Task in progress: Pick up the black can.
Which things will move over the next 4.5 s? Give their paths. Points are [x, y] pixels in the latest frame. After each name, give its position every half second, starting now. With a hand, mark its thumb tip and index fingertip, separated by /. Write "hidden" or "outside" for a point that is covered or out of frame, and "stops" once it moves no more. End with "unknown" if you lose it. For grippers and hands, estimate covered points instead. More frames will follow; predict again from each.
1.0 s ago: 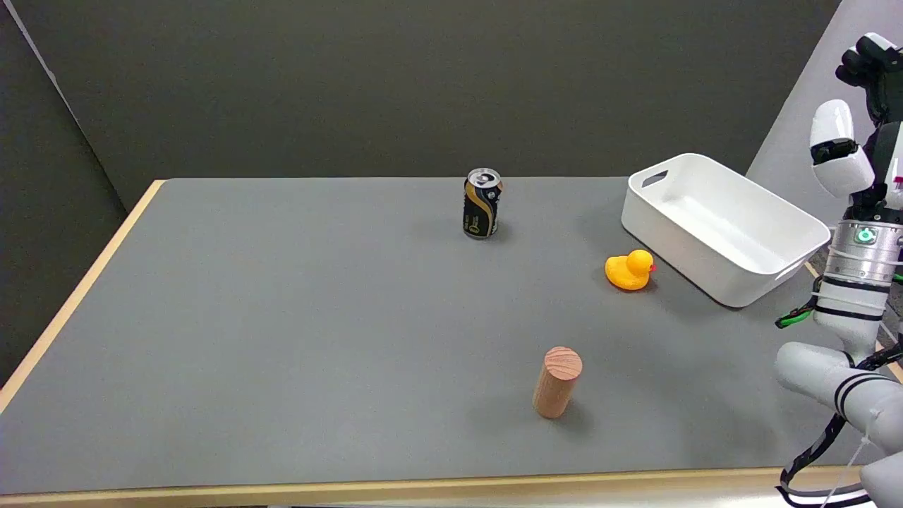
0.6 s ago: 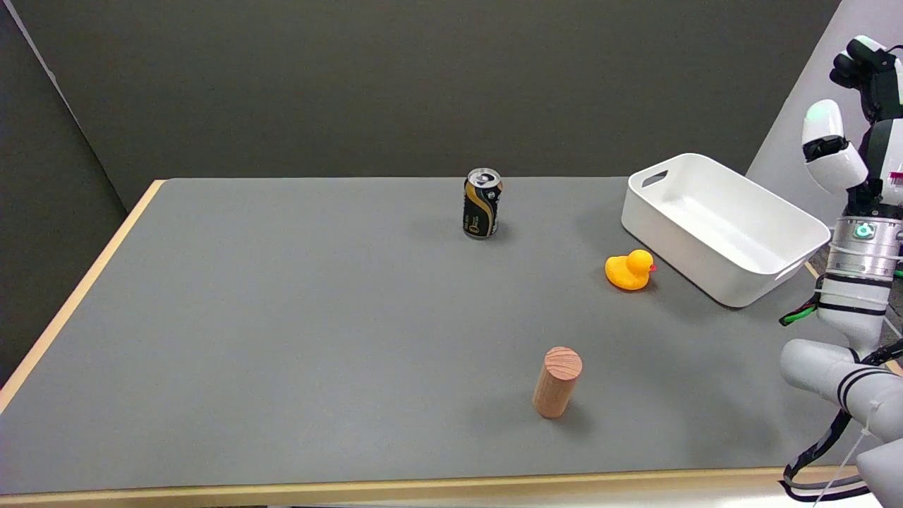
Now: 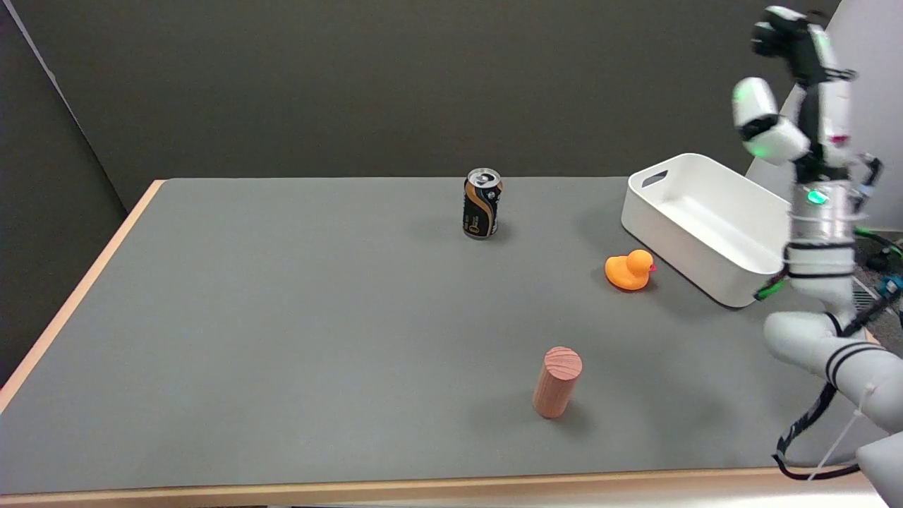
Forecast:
black can: [481, 203] [481, 203] [481, 203] [481, 203] [481, 203] [481, 203] [481, 204] [483, 207] [486, 202] [497, 167]
white five-fingered robot hand: [749, 82]/[769, 11] [560, 93]/[556, 32] [450, 143]/[440, 93] [440, 170]/[432, 124] [455, 184]/[450, 143] [470, 189]/[467, 150] [474, 197]/[472, 160] [471, 211]/[478, 167] [470, 216]/[485, 167] [480, 186]/[498, 131]

